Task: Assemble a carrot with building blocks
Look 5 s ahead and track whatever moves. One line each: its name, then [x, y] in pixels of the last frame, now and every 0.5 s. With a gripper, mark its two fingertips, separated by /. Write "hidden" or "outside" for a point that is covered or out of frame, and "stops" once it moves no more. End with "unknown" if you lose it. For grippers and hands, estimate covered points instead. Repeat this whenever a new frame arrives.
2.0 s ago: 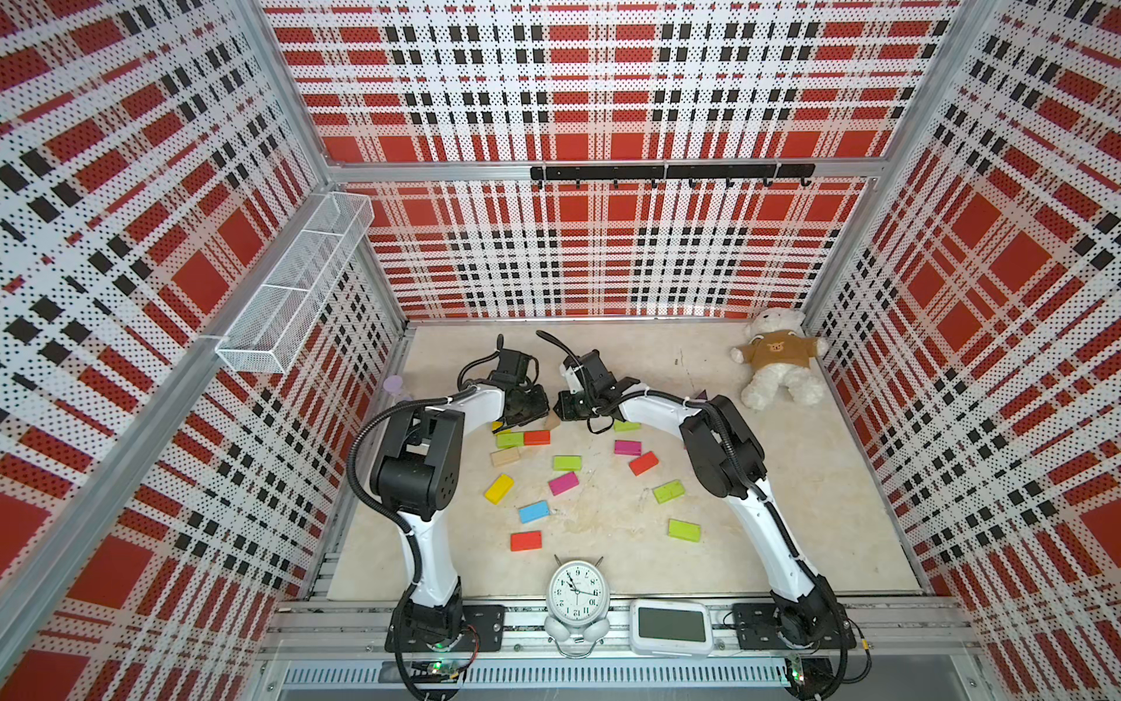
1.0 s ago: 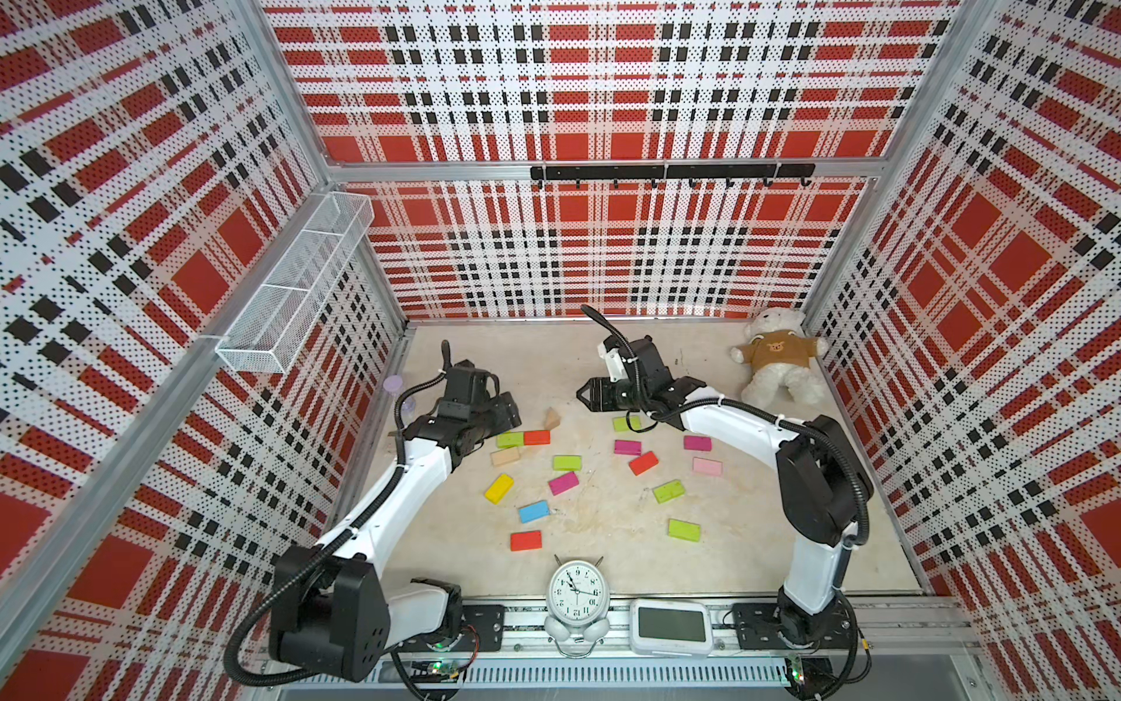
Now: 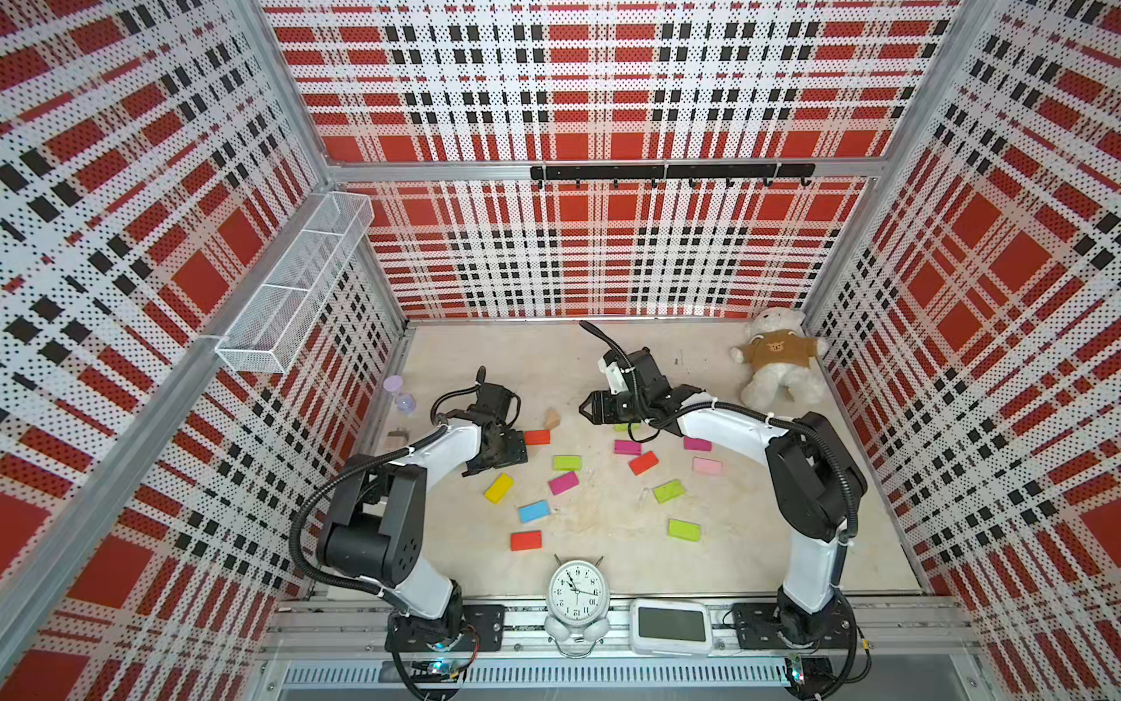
robot's left gripper: [487, 464]/[521, 456] [494, 459]/[524, 454] [495, 459]/[523, 455] [497, 459]/[525, 456] [498, 454]/[526, 452] [494, 453]/[527, 450] [515, 442]/[552, 442] [550, 462]/[586, 467] [554, 463]/[587, 467] [547, 458]/[573, 458] [535, 455]/[567, 453]
robot's right gripper: [579, 410]/[597, 410] [578, 410]/[596, 410] [578, 410]/[595, 410] [577, 412]/[594, 412] [576, 411]/[593, 412] [576, 411]/[592, 412] [584, 415]/[603, 417] [619, 410]/[639, 415] stops

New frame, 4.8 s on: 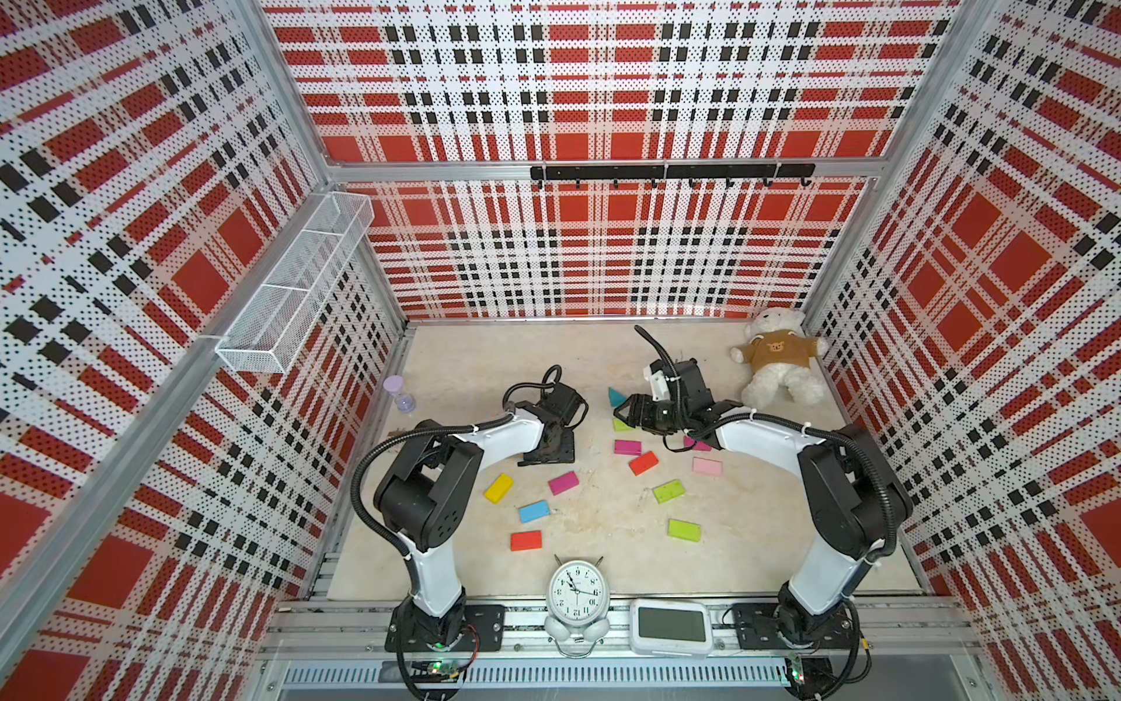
robot's left gripper: [538, 455]/[565, 454] [532, 451]/[567, 448] [482, 451]/[512, 439] [469, 467]/[497, 452] stops
robot's right gripper: [614, 413]/[632, 419] [612, 412]/[629, 418] [579, 442]/[593, 441] [566, 457]/[581, 456] [555, 455]/[568, 454] [548, 453]/[560, 452] [541, 450]/[553, 450] [543, 450]/[555, 450] [548, 465]/[559, 463] [540, 470]/[550, 468] [531, 464]/[541, 462]

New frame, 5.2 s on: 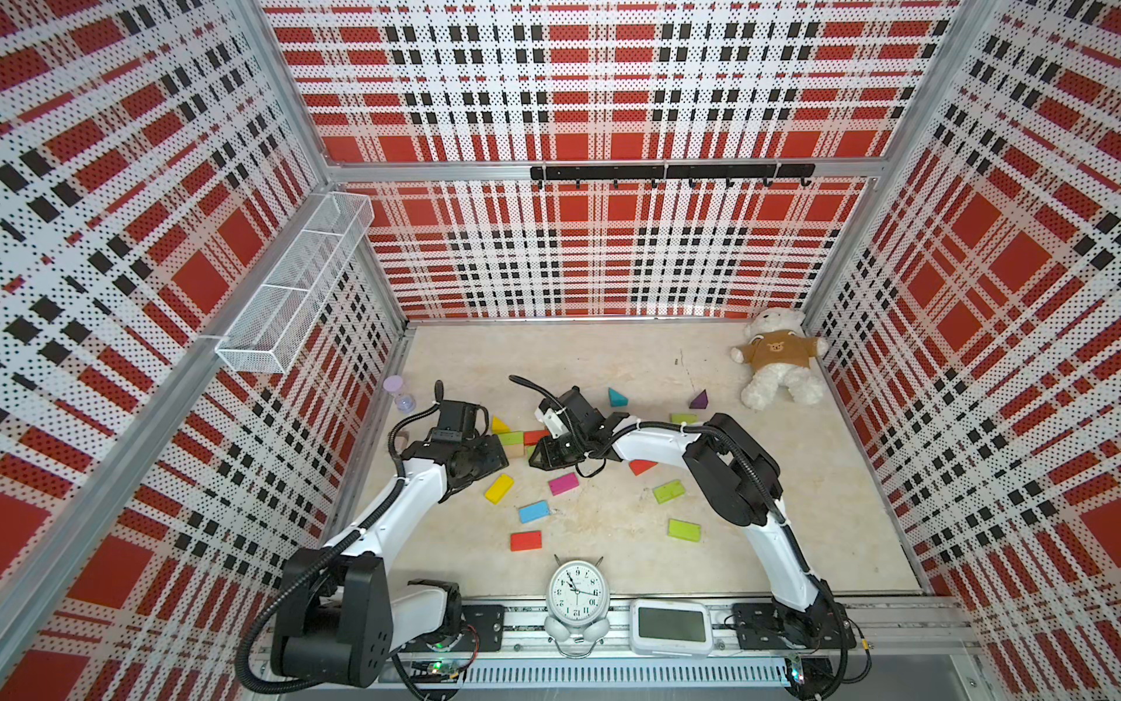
robot's left gripper: [477, 469]/[504, 455] [477, 469]/[504, 455] [477, 476]/[506, 461] [475, 502]/[511, 484] [468, 499]/[501, 480] [468, 496]/[500, 477] [468, 496]/[499, 477] [468, 498]/[500, 478] [477, 507]/[513, 490] stops
robot's right gripper: [529, 465]/[539, 463] [520, 463]/[530, 462] [517, 461]/[528, 459] [548, 447]/[563, 447] [556, 441]/[566, 441] [546, 446]/[556, 446] [541, 445]/[552, 445] [539, 447]/[549, 447] [553, 444]/[567, 445] [557, 444]/[571, 446] [568, 447]/[580, 450]

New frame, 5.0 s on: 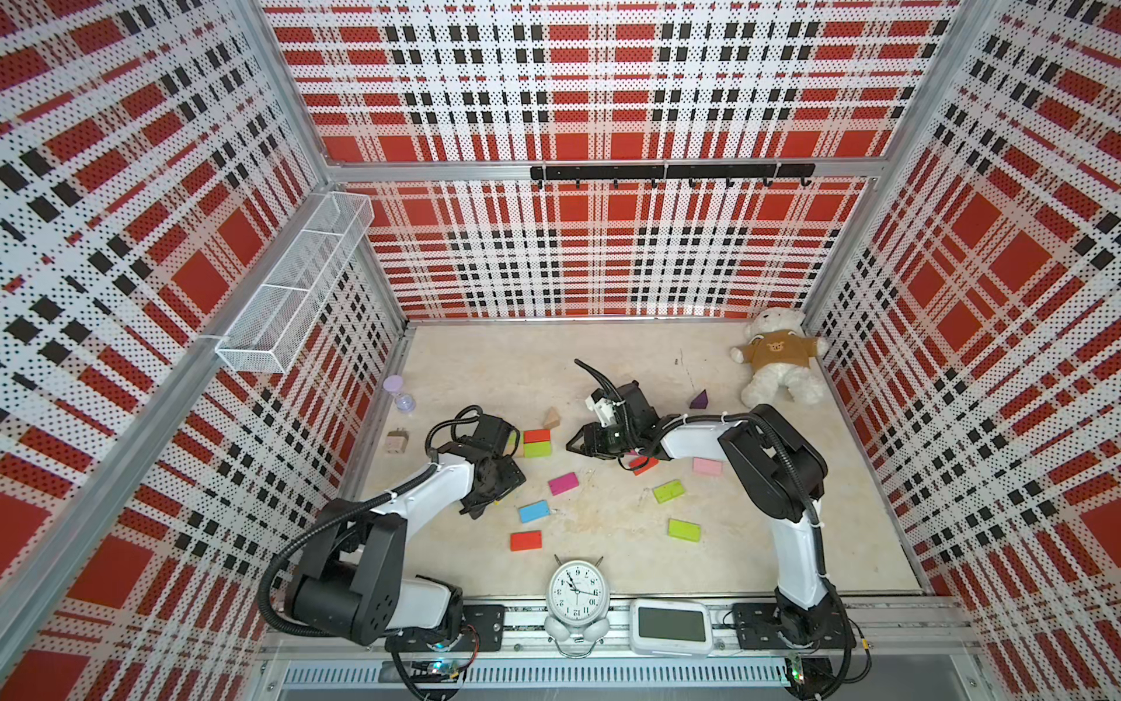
yellow rectangular block: hidden [499, 489] [502, 484] [508, 474] stops
robot's left gripper: [483, 504]/[514, 481] [486, 498]/[513, 479] [490, 487]/[518, 477] [493, 474]/[522, 469] [496, 472]/[524, 468] [498, 468]/[527, 465] [498, 468]/[526, 464] [497, 468]/[526, 464] [497, 466]/[525, 462] [491, 466]/[526, 460] [479, 450]/[516, 439]

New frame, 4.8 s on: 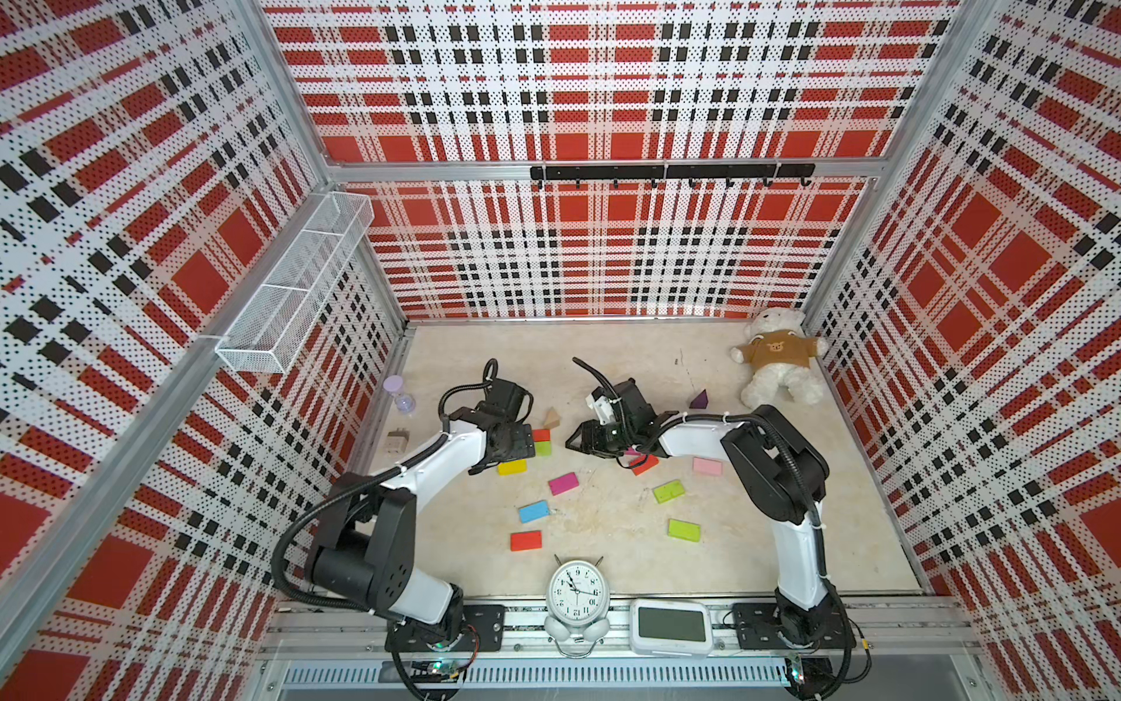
magenta rectangular block: [562, 482] hidden hidden hidden hidden hidden [538, 468] [538, 468] [538, 468] [538, 468] hidden
robot's left gripper: [487, 454]/[524, 447] [457, 468]/[492, 449] [458, 470]/[490, 449] [457, 474]/[487, 451] [463, 484]/[491, 463] [467, 484]/[492, 465] [472, 483]/[496, 464] [474, 484]/[497, 465] [481, 480]/[493, 469] [485, 477]/[497, 467] [489, 475]/[500, 465]
robot's right gripper: [565, 447]/[580, 450] [551, 486]/[580, 471] [548, 484]/[579, 467] [550, 490]/[578, 474] [546, 483]/[567, 473] [532, 469]/[554, 463] [526, 467]/[550, 463] [523, 466]/[551, 462] [543, 468]/[551, 466] [536, 484]/[542, 483] [530, 482]/[537, 481]

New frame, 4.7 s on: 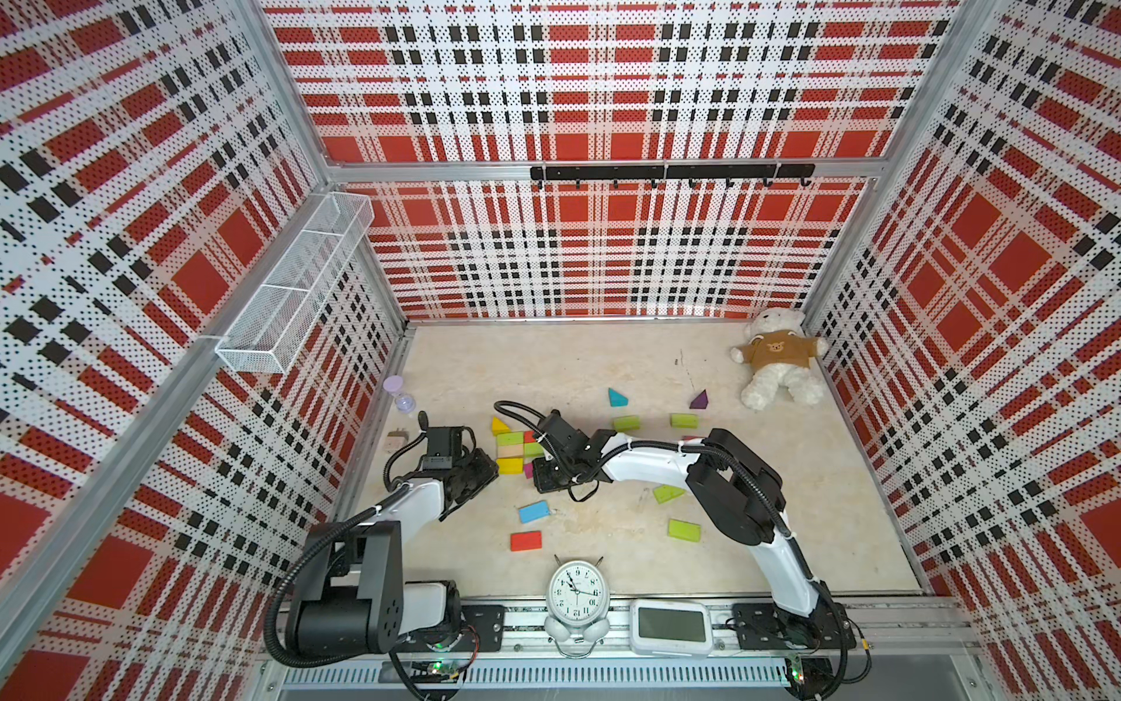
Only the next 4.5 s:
robot's left gripper: [486, 476]/[498, 466] [490, 475]/[501, 465] [492, 475]/[504, 465] [497, 474]/[508, 465] [501, 471]/[512, 461] [461, 470]/[479, 451] [454, 477]/[471, 456] [445, 477]/[460, 454] stops
robot's right gripper: [534, 484]/[540, 483] [528, 480]/[535, 479] [526, 478]/[534, 477] [524, 476]/[533, 475] [528, 481]/[544, 478] [524, 512]/[556, 499] [513, 519]/[548, 502] [522, 514]/[546, 501] [520, 503]/[545, 492] [520, 502]/[547, 491]

